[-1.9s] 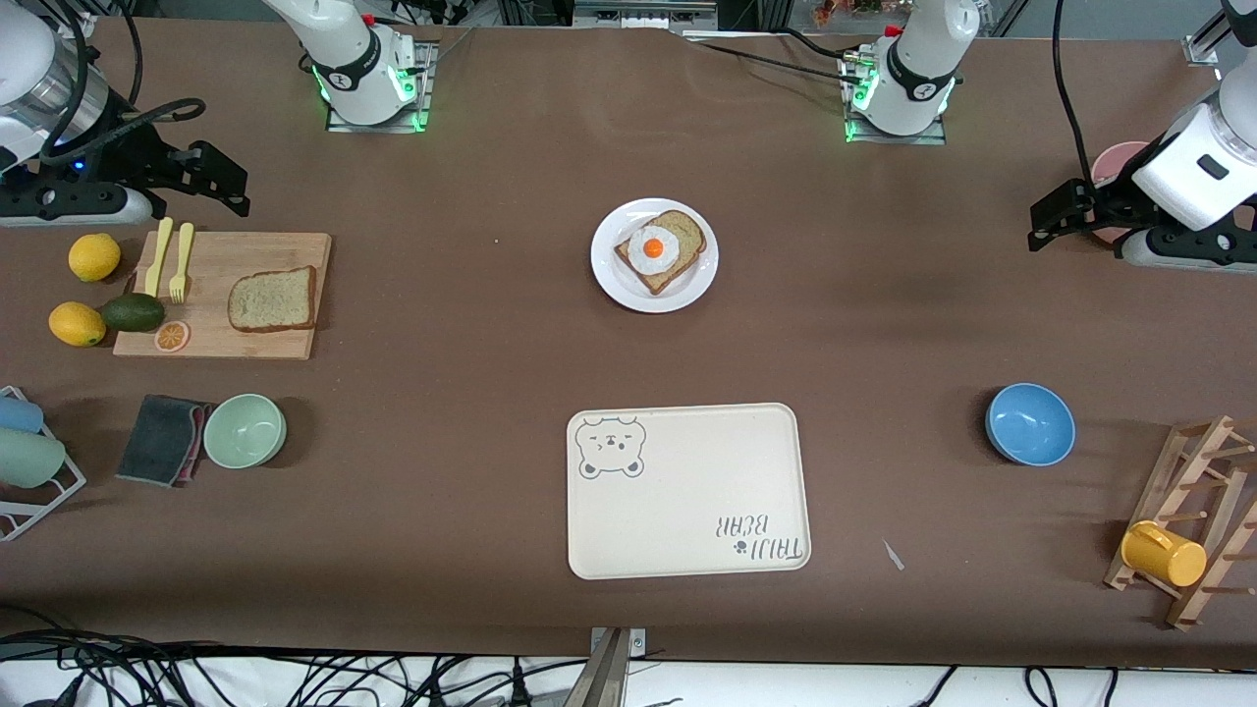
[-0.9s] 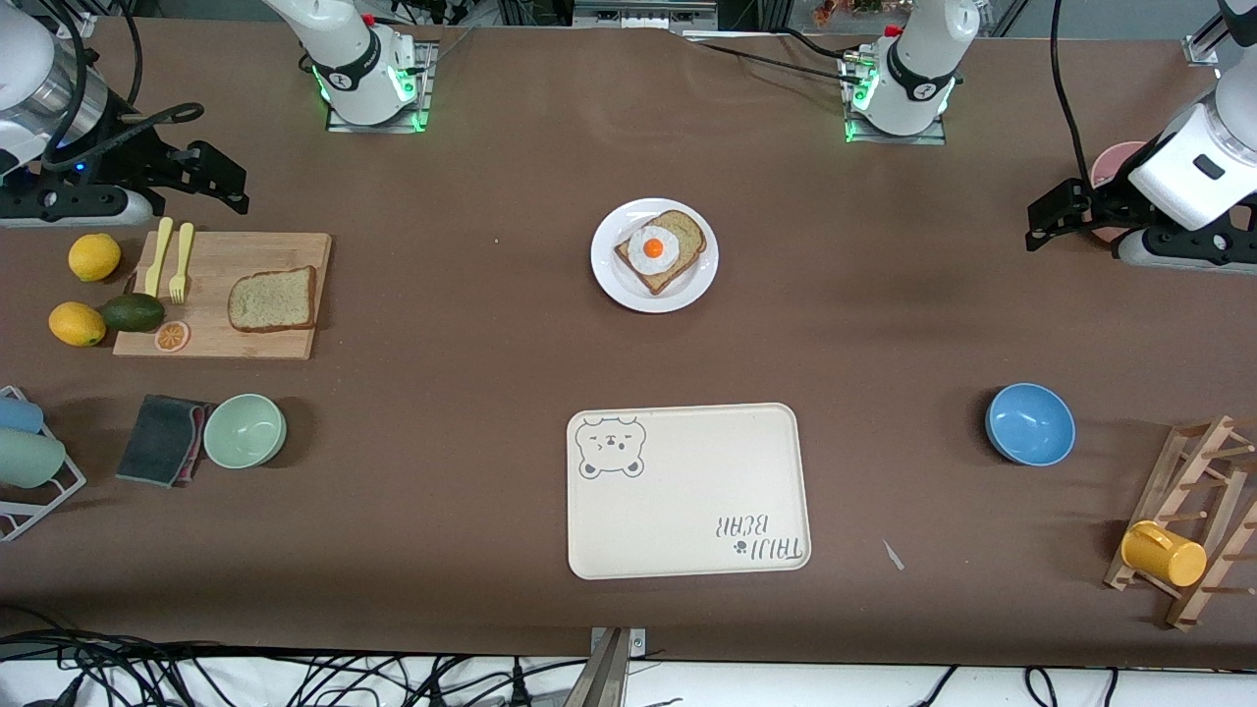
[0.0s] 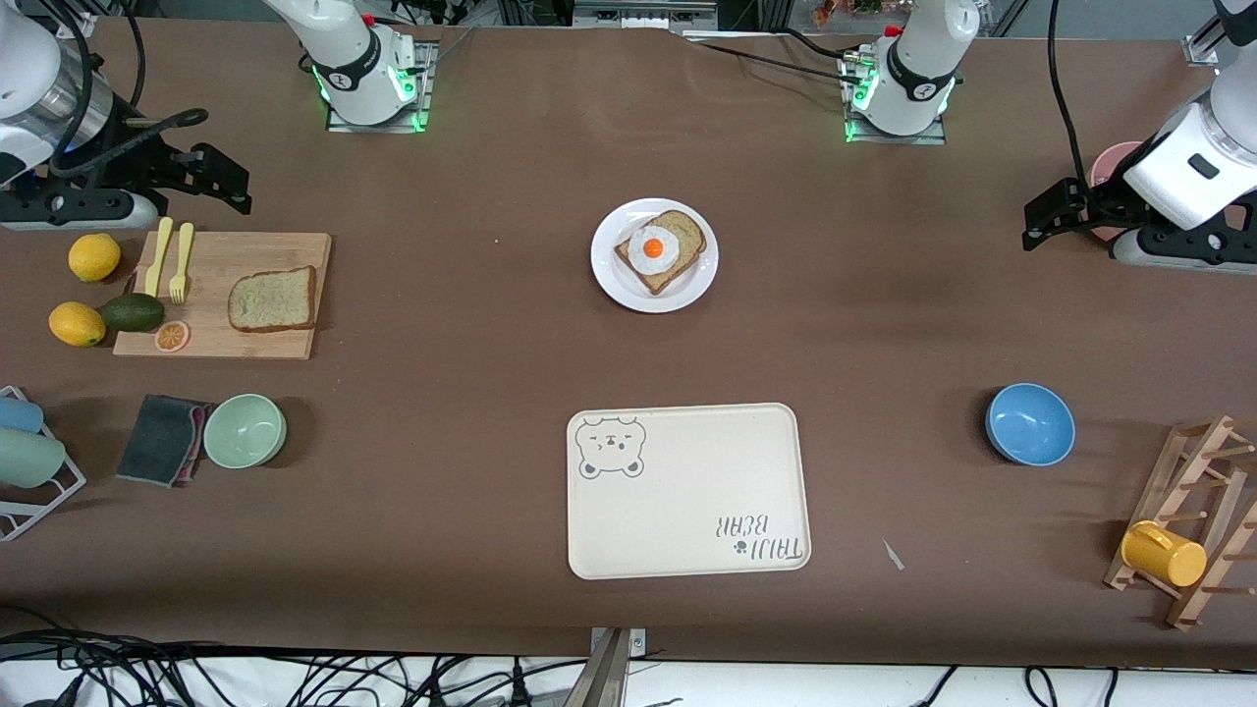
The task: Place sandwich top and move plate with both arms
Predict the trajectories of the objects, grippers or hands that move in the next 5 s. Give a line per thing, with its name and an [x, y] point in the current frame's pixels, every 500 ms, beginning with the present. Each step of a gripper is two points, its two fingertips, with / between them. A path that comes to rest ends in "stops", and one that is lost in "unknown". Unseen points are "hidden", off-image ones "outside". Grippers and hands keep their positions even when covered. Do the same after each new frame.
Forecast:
plain bread slice: [273, 298] [273, 298] [273, 298] [273, 298] [273, 298] [273, 298] [273, 298] [273, 298] [274, 299] [277, 302] [321, 296]
robot's right gripper: [168, 209]/[244, 208] [198, 239]/[270, 238] [225, 265]/[292, 264] [241, 285]/[307, 282] [260, 294]/[322, 289] [270, 280]/[329, 281] [276, 296]/[325, 296] [292, 298]/[320, 298] [302, 298]/[306, 298] [292, 296]/[295, 296] [331, 281]/[334, 280]

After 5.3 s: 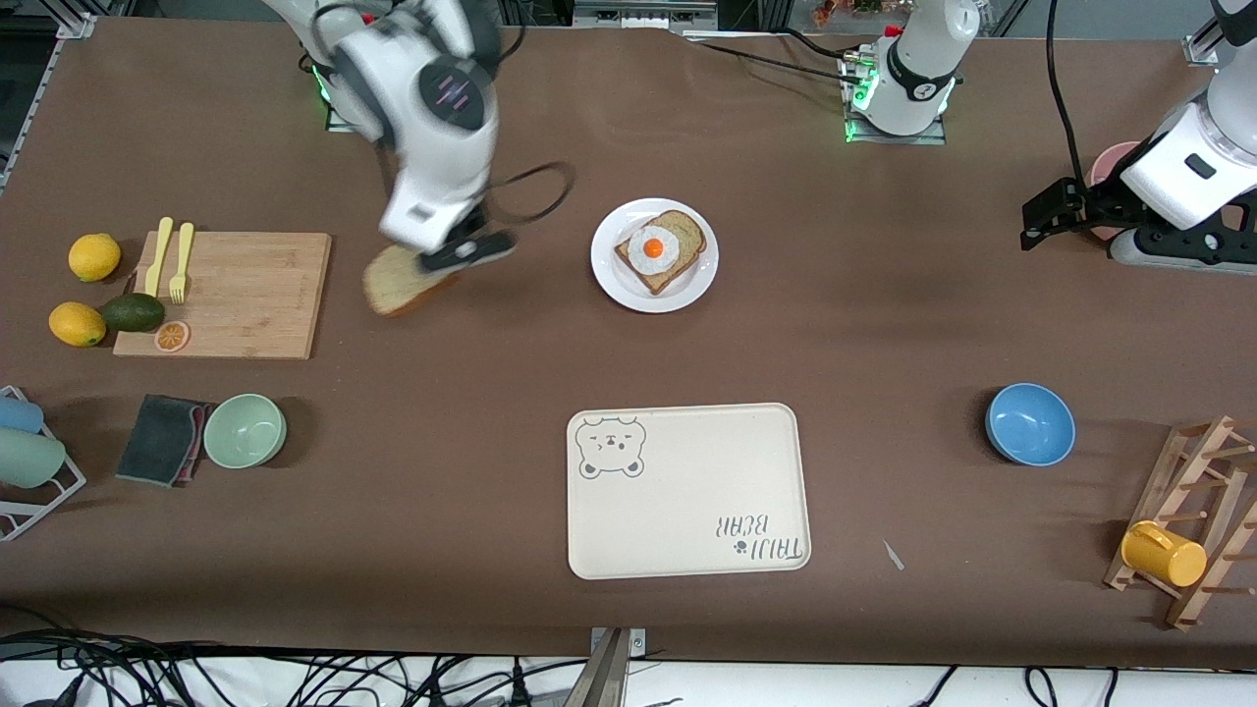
plain bread slice: [407, 279] [509, 244] [612, 209] [635, 222] [654, 236] [656, 237] [656, 248] stops
robot's left gripper: [1026, 242]/[1103, 250] [1026, 242]/[1103, 250] [1026, 242]/[1103, 250] [1026, 242]/[1103, 250] [1026, 242]/[1103, 250] [1026, 242]/[1103, 250] [1026, 242]/[1103, 250] [1025, 242]/[1103, 250] [969, 250]/[1041, 263] [845, 256]/[901, 275] [730, 272]/[775, 293]
robot's right gripper: [432, 252]/[435, 251] [574, 196]/[577, 194] [632, 178]/[634, 176] [668, 207]/[669, 206] [672, 211]/[674, 210] [676, 214]/[678, 213] [675, 220]/[681, 217] [655, 231]/[686, 215] [533, 248]/[590, 228] [367, 248]/[436, 244] [205, 269]/[282, 277]

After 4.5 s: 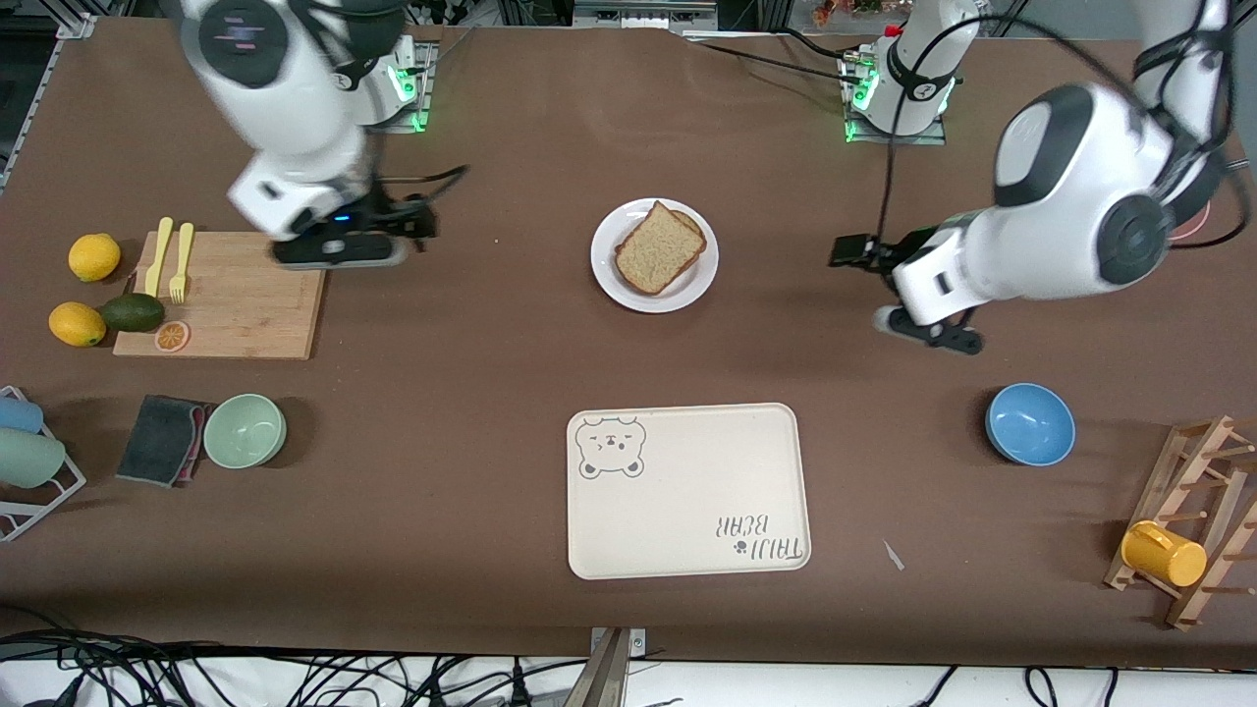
plain bread slice: [660, 251] [660, 251] [660, 251] [660, 251] [660, 251] [660, 251] [660, 251] [664, 267] [671, 295] [681, 346] [694, 416]
white round plate: [654, 255] [654, 255] [654, 255] [654, 255] [654, 255] [654, 255] [654, 255] [659, 272] [666, 300] [676, 351] [688, 419]
bread slice with fried egg: [660, 251] [660, 251] [660, 251] [660, 251] [660, 251] [660, 251] [660, 251] [664, 267] [671, 293] [679, 342] [690, 408]
robot's left gripper: [836, 258]/[891, 276] [725, 274]/[768, 296] [700, 285]/[727, 311] [700, 279]/[721, 302] [696, 274]/[710, 294] [698, 276]/[707, 293] [695, 281]/[696, 282] [696, 280]/[697, 282] [709, 305]/[710, 306] [747, 370]/[749, 371] [743, 422]/[745, 423]
robot's right gripper: [353, 249]/[423, 246] [198, 269]/[276, 278] [155, 279]/[226, 292] [124, 283]/[196, 296] [129, 291]/[201, 302] [138, 292]/[218, 300] [125, 288]/[205, 294] [128, 276]/[205, 283] [134, 276]/[210, 282] [134, 283]/[210, 290] [152, 288]/[229, 292]

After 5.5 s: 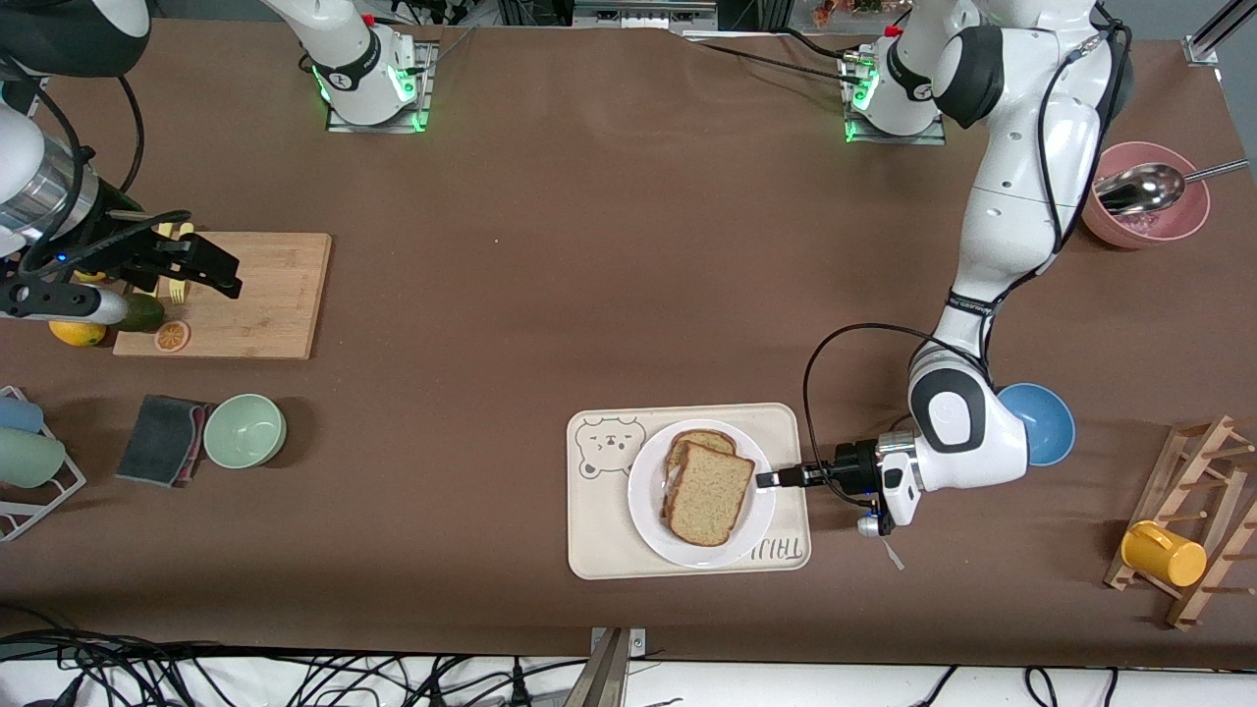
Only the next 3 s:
robot's left gripper: [757, 480]/[758, 480] [753, 477]/[756, 476] [762, 479]/[780, 481] [806, 463]/[842, 479] [880, 417]/[933, 442] [936, 363]/[1010, 377] [1005, 295]/[1086, 300]

